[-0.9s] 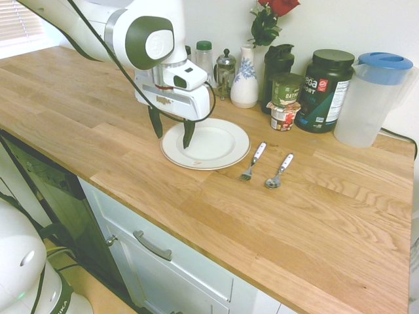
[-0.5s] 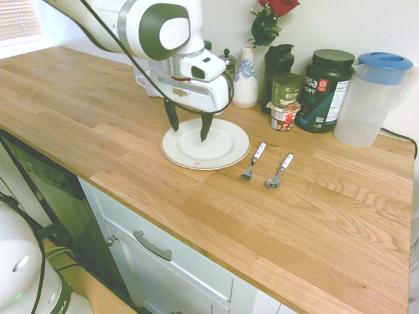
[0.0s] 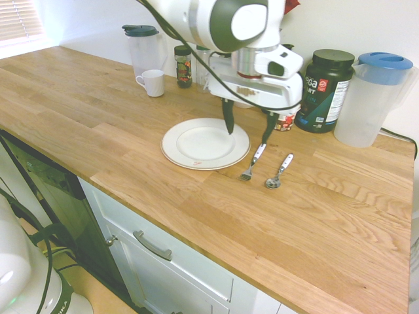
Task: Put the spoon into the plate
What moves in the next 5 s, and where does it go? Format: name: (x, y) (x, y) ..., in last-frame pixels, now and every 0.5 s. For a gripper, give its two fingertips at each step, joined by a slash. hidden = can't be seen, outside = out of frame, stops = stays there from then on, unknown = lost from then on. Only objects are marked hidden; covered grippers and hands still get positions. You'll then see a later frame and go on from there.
spoon with white handle: (280, 171) (280, 171) (280, 171) (279, 171) (275, 169) (273, 153) (263, 124) (217, 125) (202, 140) (197, 148) (200, 146)
gripper: (266, 143)/(236, 133) (296, 157)/(265, 147) (298, 166)/(269, 156) (293, 167)/(273, 159) (284, 162)/(276, 159) (282, 159)/(280, 159) (275, 111)/(273, 111) (219, 120)/(218, 120) (204, 134)/(203, 134) (203, 137)/(202, 137) (204, 139)/(203, 139)

